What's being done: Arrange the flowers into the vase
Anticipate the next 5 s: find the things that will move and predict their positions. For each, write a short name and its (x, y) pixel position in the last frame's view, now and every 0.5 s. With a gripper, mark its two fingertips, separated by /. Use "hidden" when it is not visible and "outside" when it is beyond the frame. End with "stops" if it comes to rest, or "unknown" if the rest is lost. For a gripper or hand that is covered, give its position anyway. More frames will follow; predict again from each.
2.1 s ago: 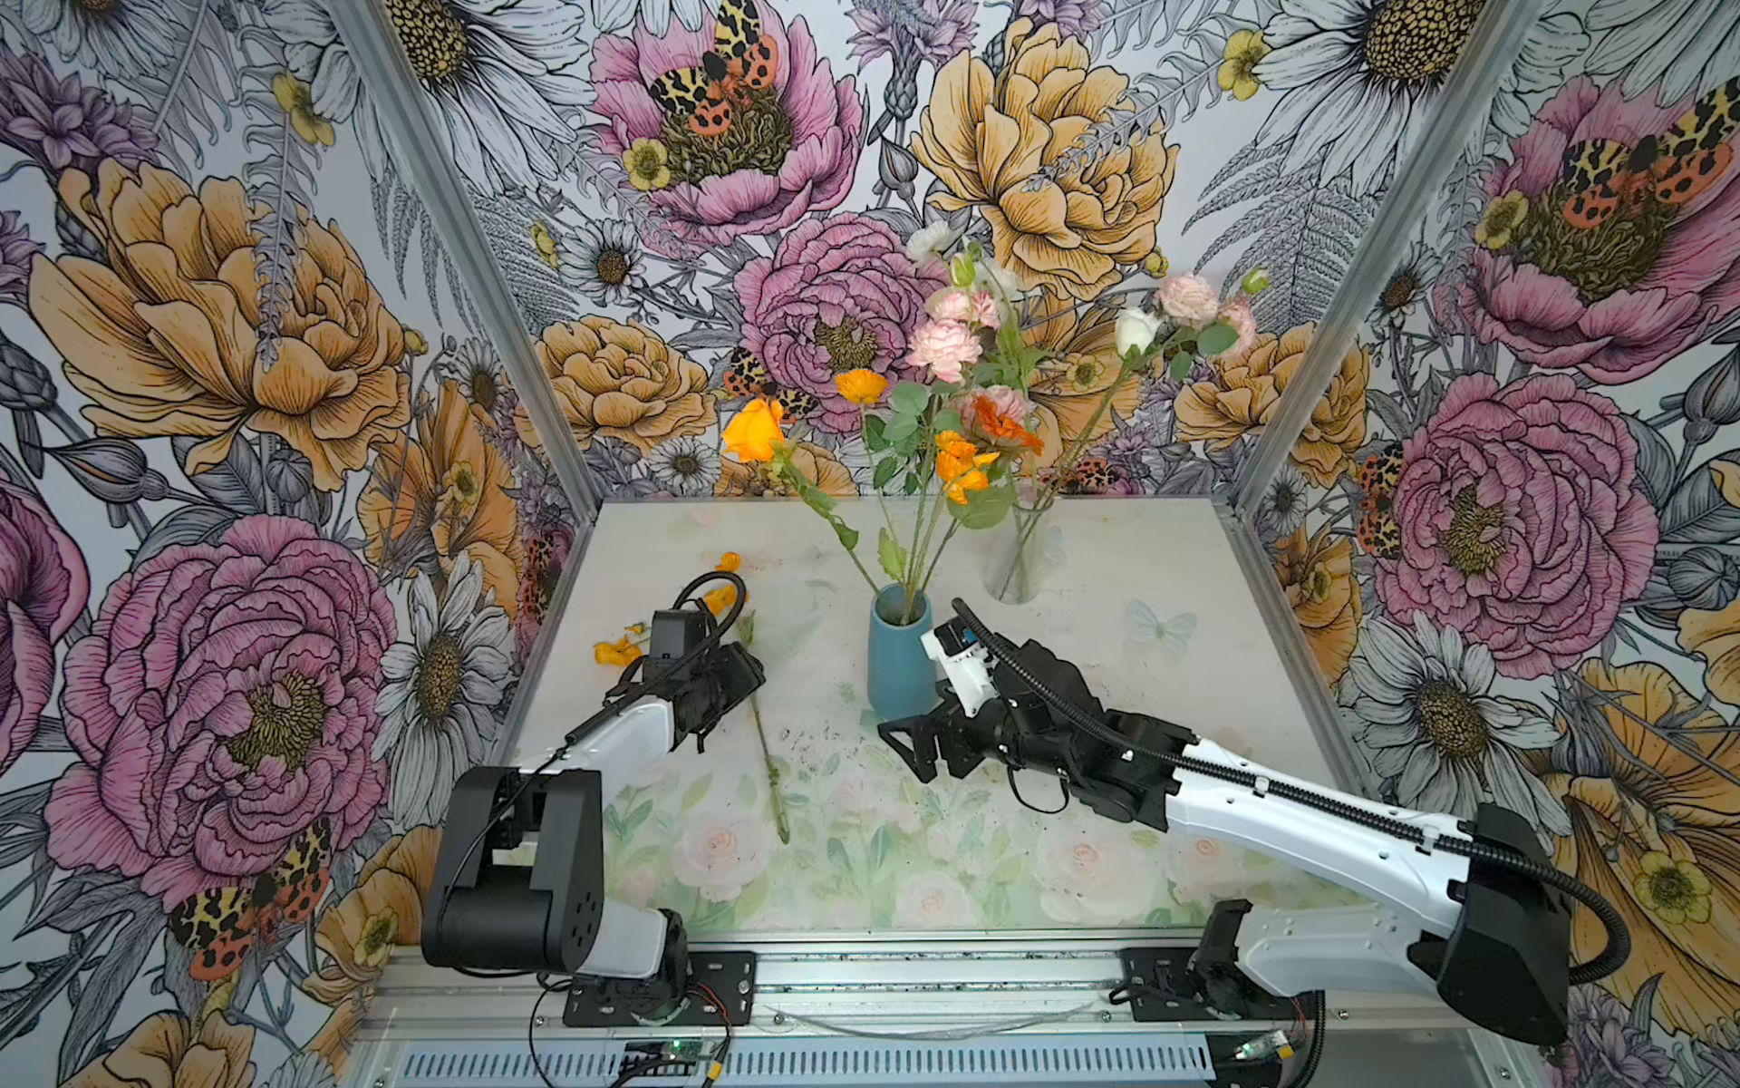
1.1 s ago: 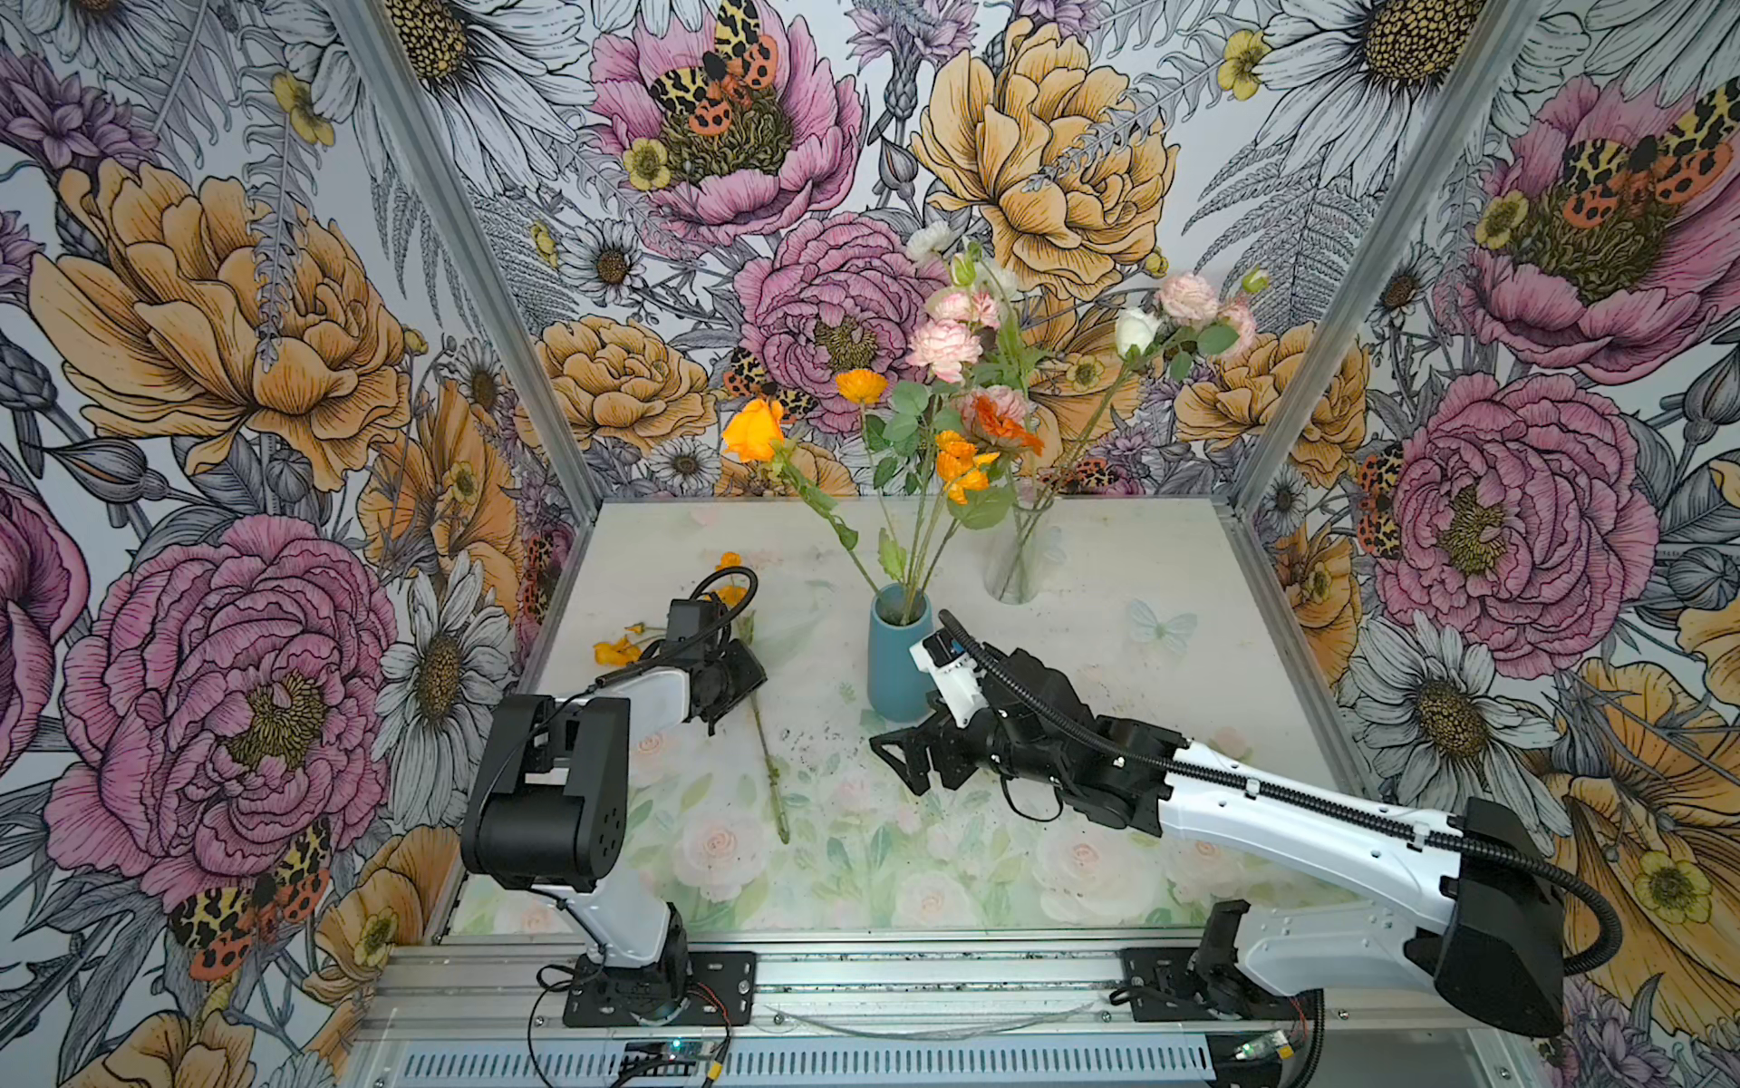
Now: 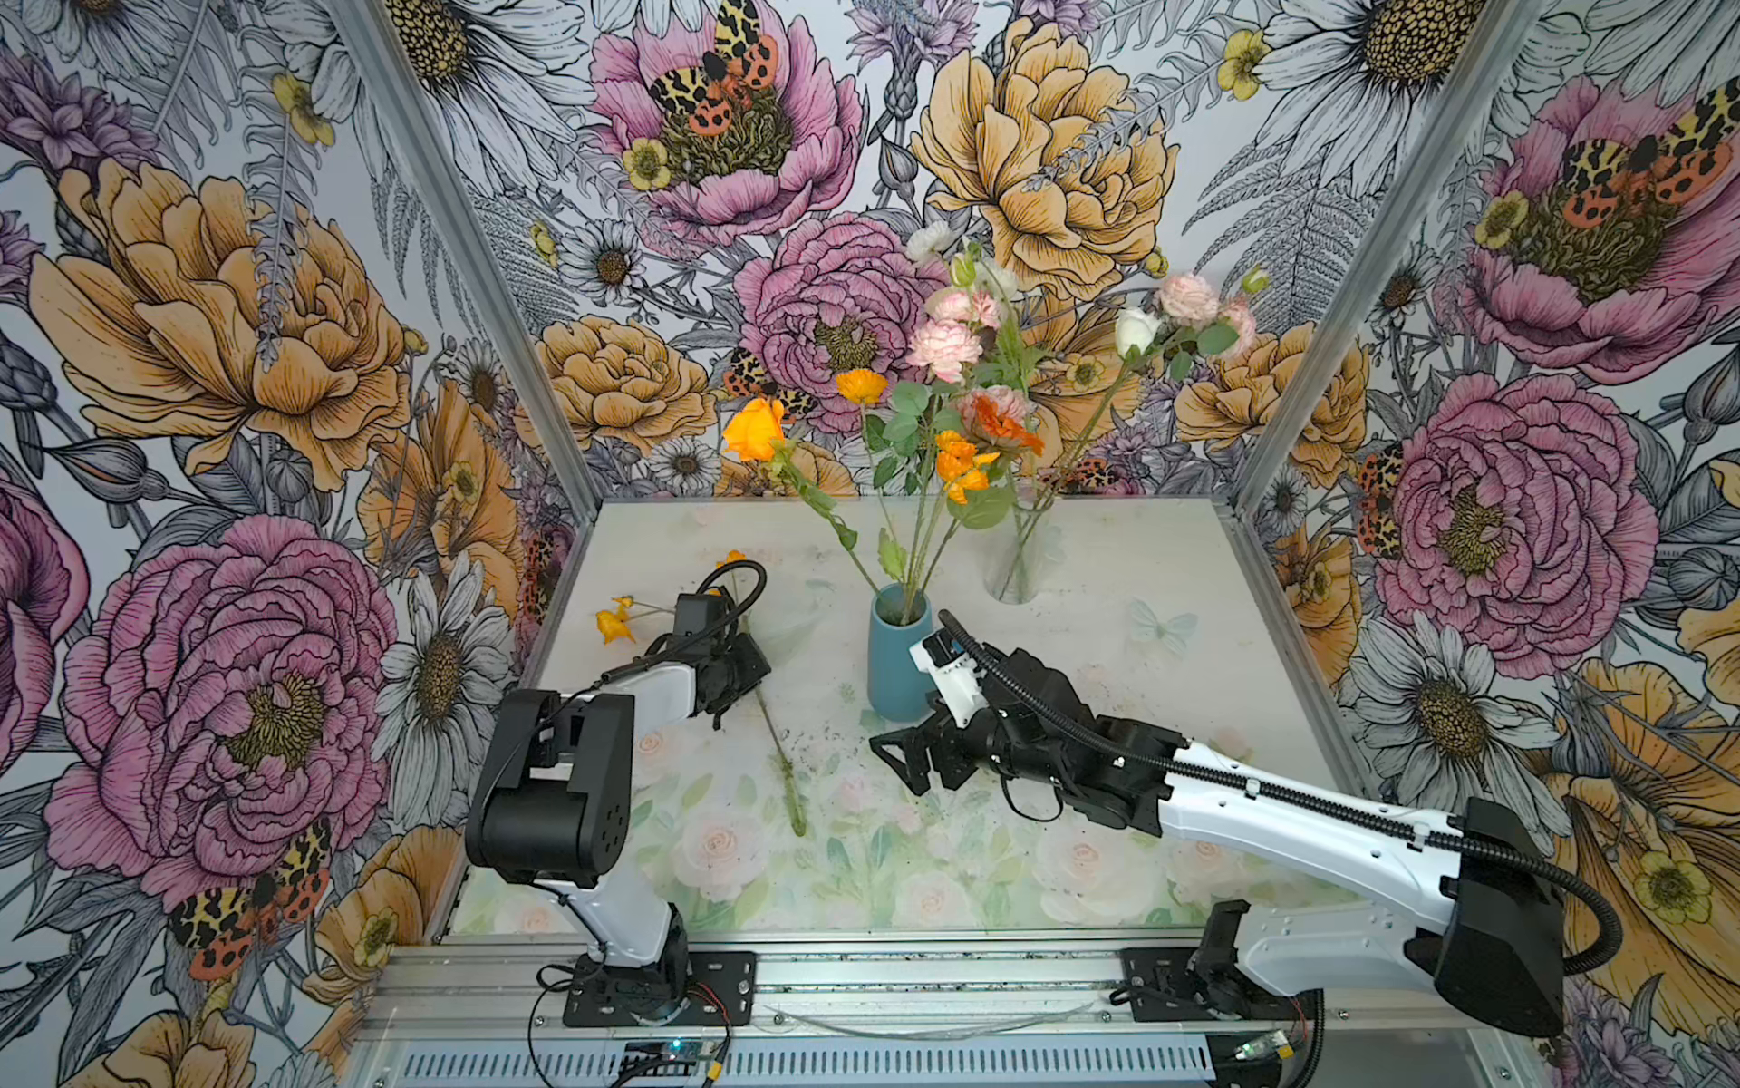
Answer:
yellow-orange poppy stem: (707, 647) (621, 529) (651, 395) (725, 341) (805, 376) (785, 411) (824, 472) (842, 518) (836, 553) (833, 583) (835, 597)
left gripper: (745, 672)/(758, 666) (684, 586)/(697, 580) (739, 486)/(755, 480) (833, 436)/(849, 431) (893, 463)/(910, 460) (864, 485)/(878, 483) (887, 533)/(903, 530) (890, 578)/(906, 575) (893, 584)/(909, 583) (878, 586)/(917, 597) (849, 607)/(930, 631)
right gripper: (870, 740)/(919, 794) (893, 699)/(944, 751) (930, 658)/(981, 716) (949, 658)/(1000, 720) (949, 666)/(1000, 726) stops

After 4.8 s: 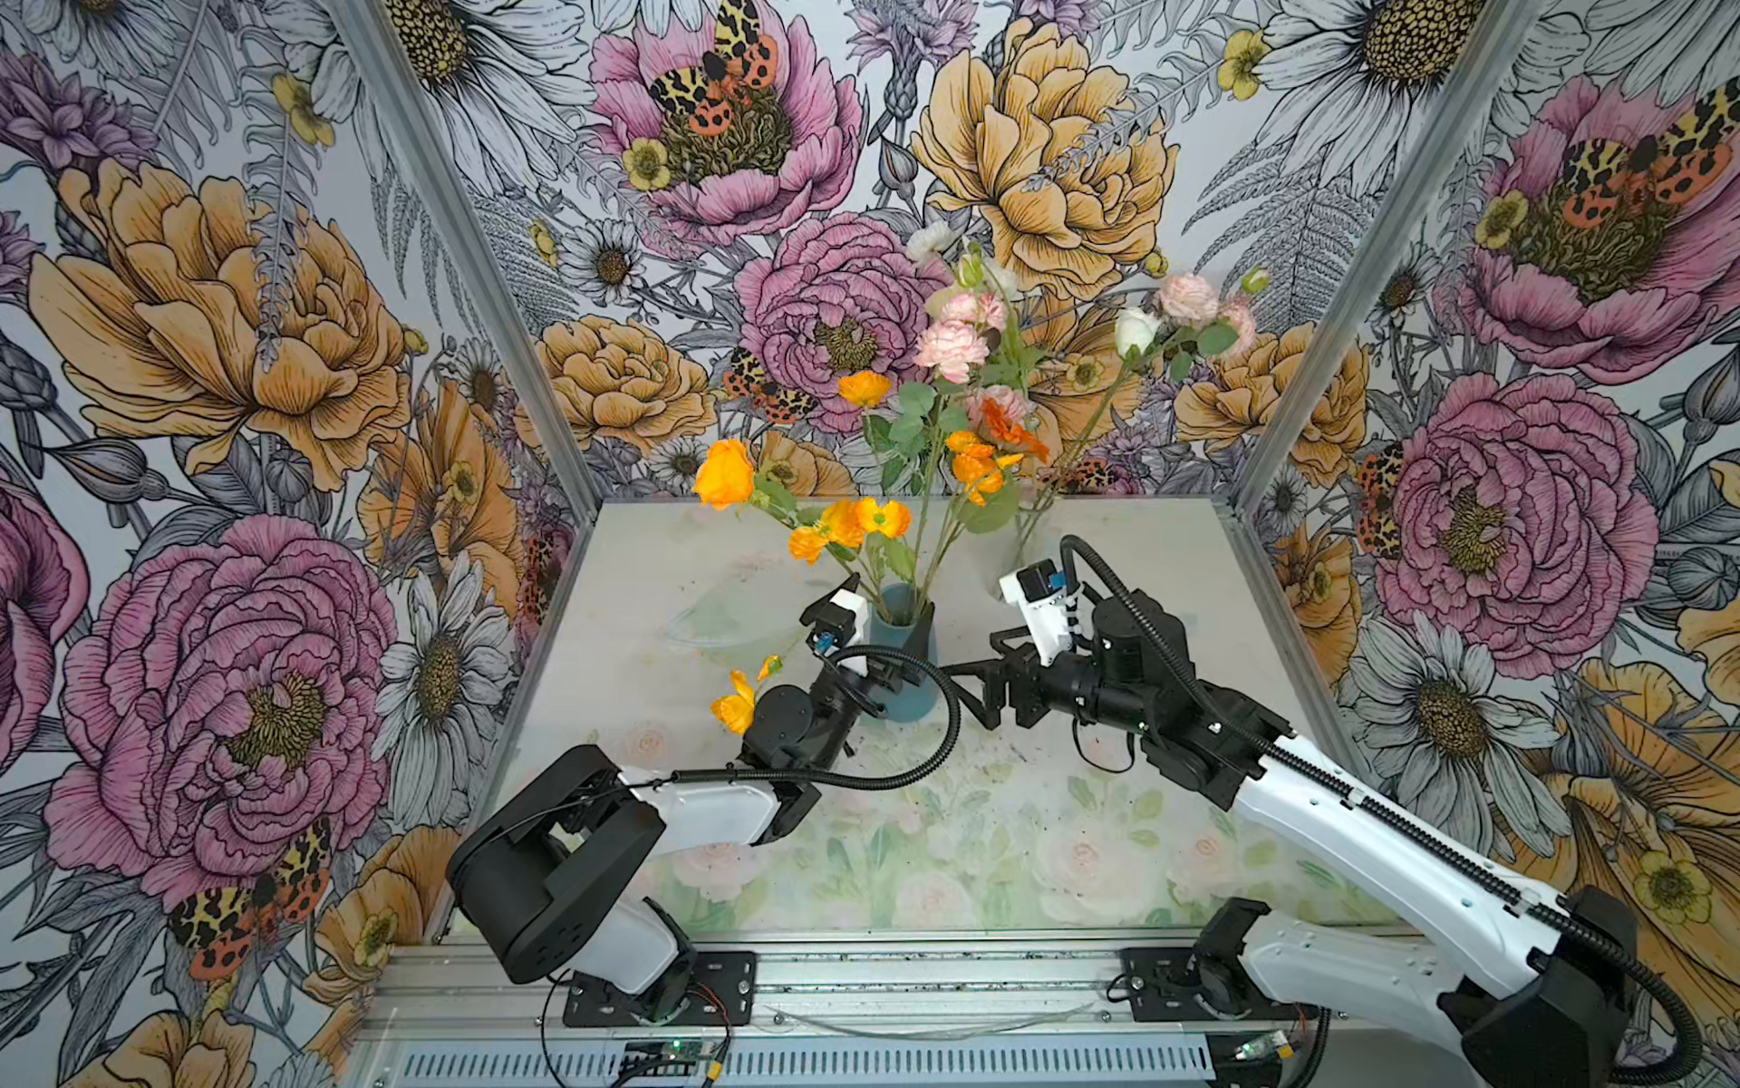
yellow-orange poppy stem: (835, 596) (835, 600) (861, 619) (917, 623) (931, 620) (934, 617) (938, 616) (937, 615) (927, 558) (928, 506) (916, 476)
blue vase: (903, 656) (903, 656) (903, 656) (907, 653) (908, 651) (908, 650) (908, 648) (906, 646) (890, 619) (886, 589) (884, 562)
left gripper: (854, 585)/(927, 612) (842, 639)/(934, 660) (853, 652)/(935, 671) (863, 640)/(937, 661) (866, 632)/(939, 653) (867, 627)/(941, 646) (867, 623)/(943, 642) (865, 619)/(942, 640) (850, 584)/(925, 605) (848, 549)/(920, 568) (844, 522)/(915, 539)
right gripper: (941, 669)/(992, 729) (963, 678)/(1008, 740) (959, 689)/(1003, 747) (953, 691)/(996, 746) (950, 690)/(994, 744) (953, 686)/(996, 740) (971, 678)/(1011, 732) (971, 679)/(1011, 734) (974, 663)/(1016, 720) (978, 650)/(1021, 703) (977, 631)/(1019, 681)

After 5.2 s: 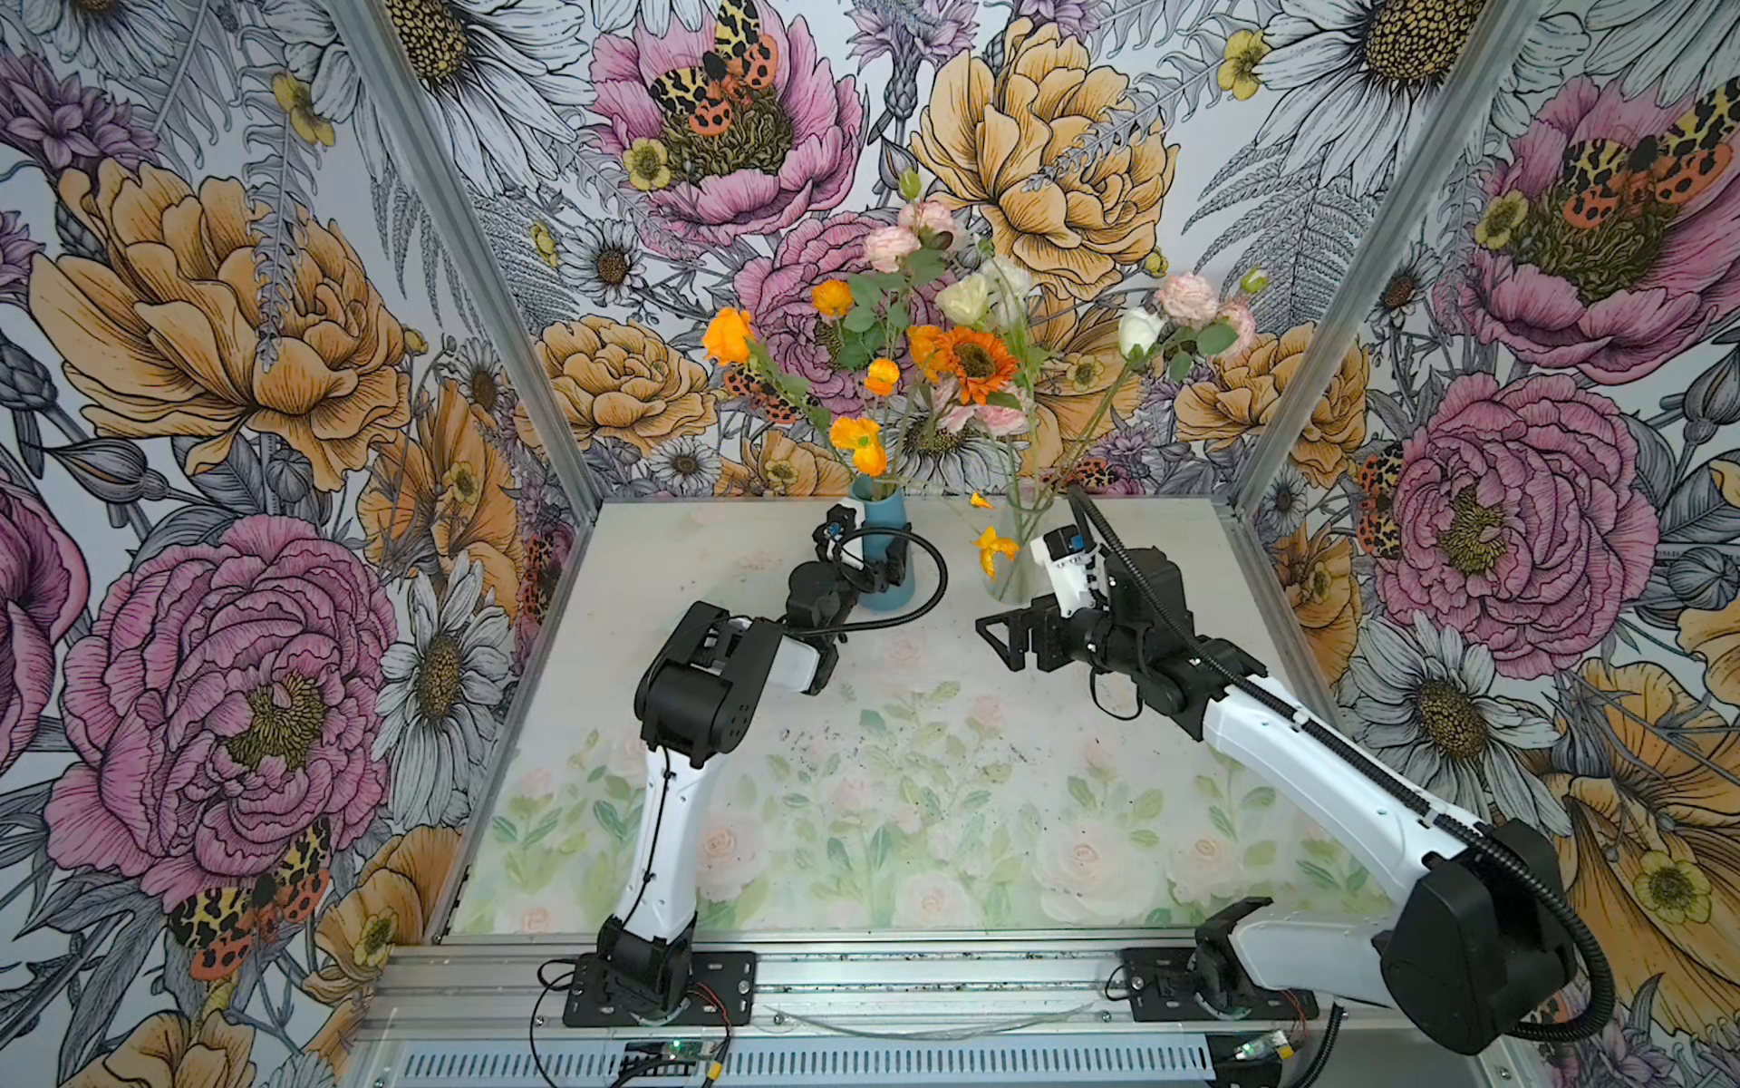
left gripper: (840, 511)/(911, 528) (856, 500)/(927, 517) (859, 509)/(930, 530) (857, 510)/(928, 532) (854, 509)/(925, 531) (849, 504)/(919, 524) (843, 498)/(914, 518) (838, 497)/(909, 516) (831, 502)/(904, 519) (818, 509)/(895, 528) (729, 586)/(811, 594)
right gripper: (976, 620)/(1017, 669) (971, 609)/(1011, 656) (971, 609)/(1011, 656) (971, 609)/(1010, 656) (970, 609)/(1009, 656) (968, 609)/(1009, 657) (966, 609)/(1009, 658) (971, 610)/(1014, 659) (985, 611)/(1026, 660) (1006, 612)/(1047, 664) (1078, 631)/(1101, 686)

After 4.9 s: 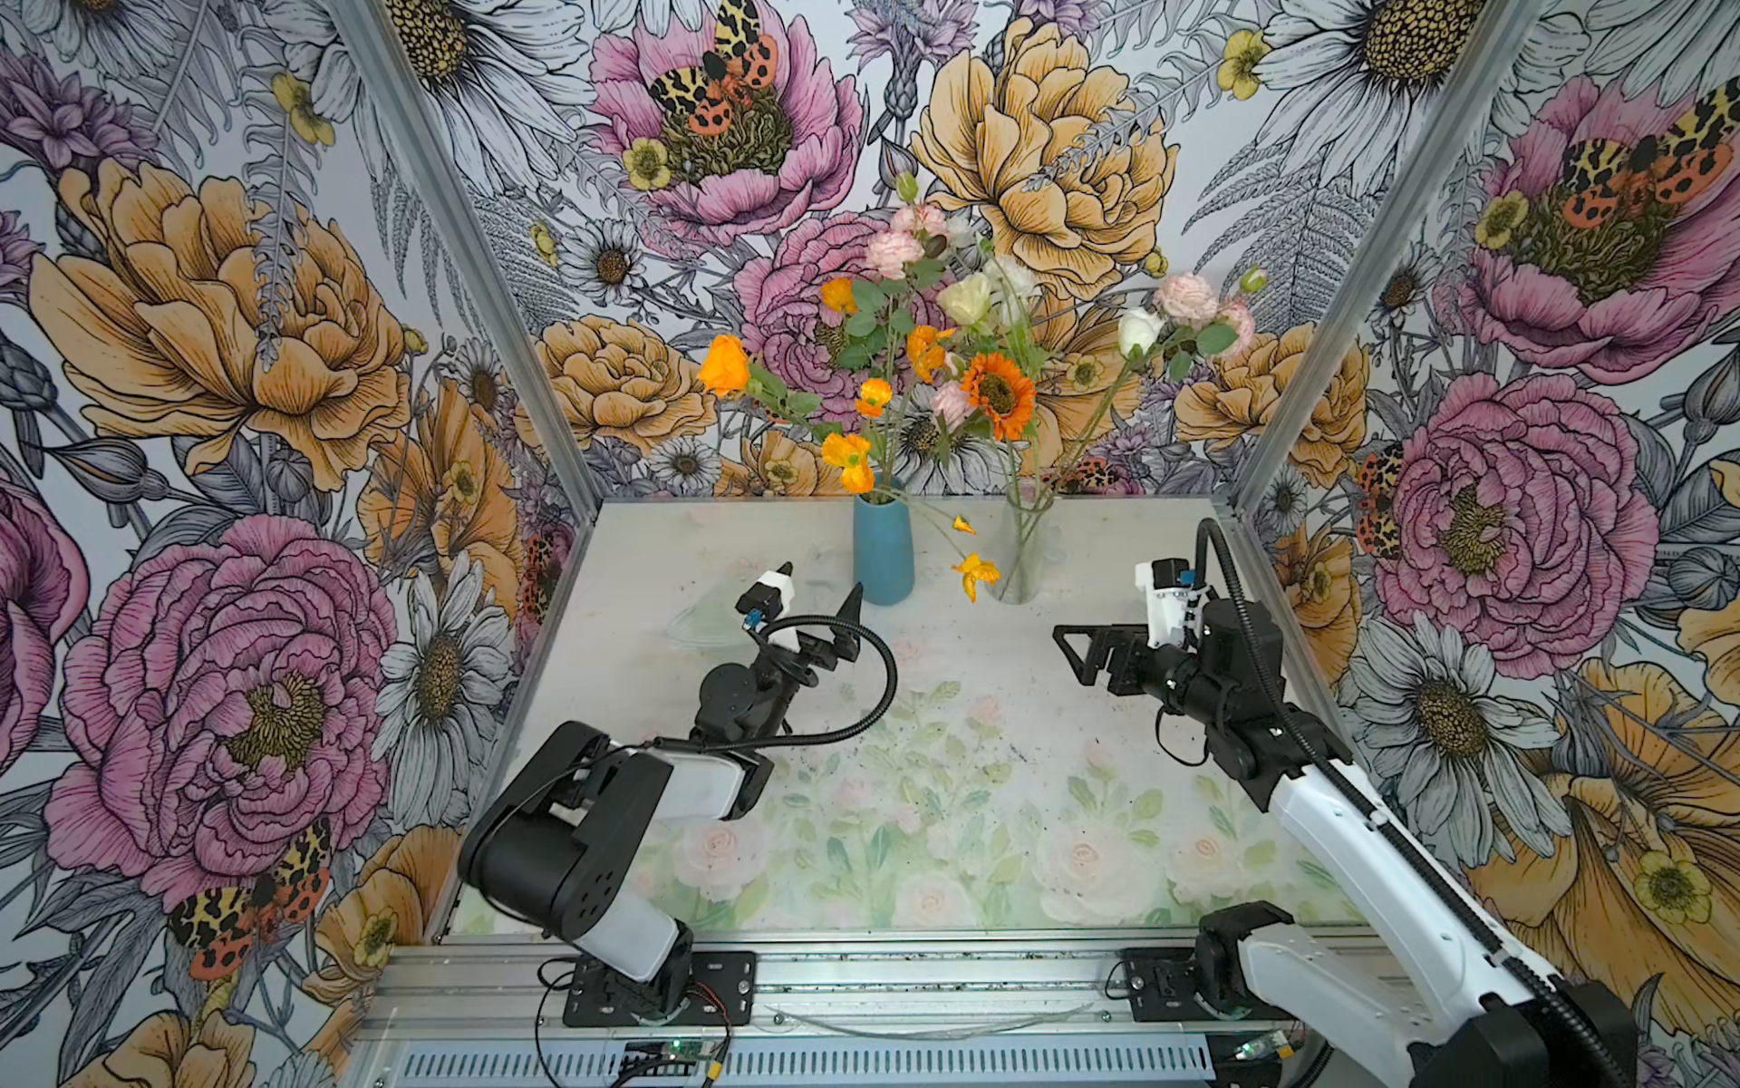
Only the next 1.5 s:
left gripper: (780, 566)/(859, 585) (590, 642)/(680, 617) (614, 659)/(697, 643) (636, 646)/(717, 636)
right gripper: (1052, 628)/(1085, 685) (1150, 636)/(1145, 688) (1150, 662)/(1140, 716) (1132, 660)/(1125, 716)

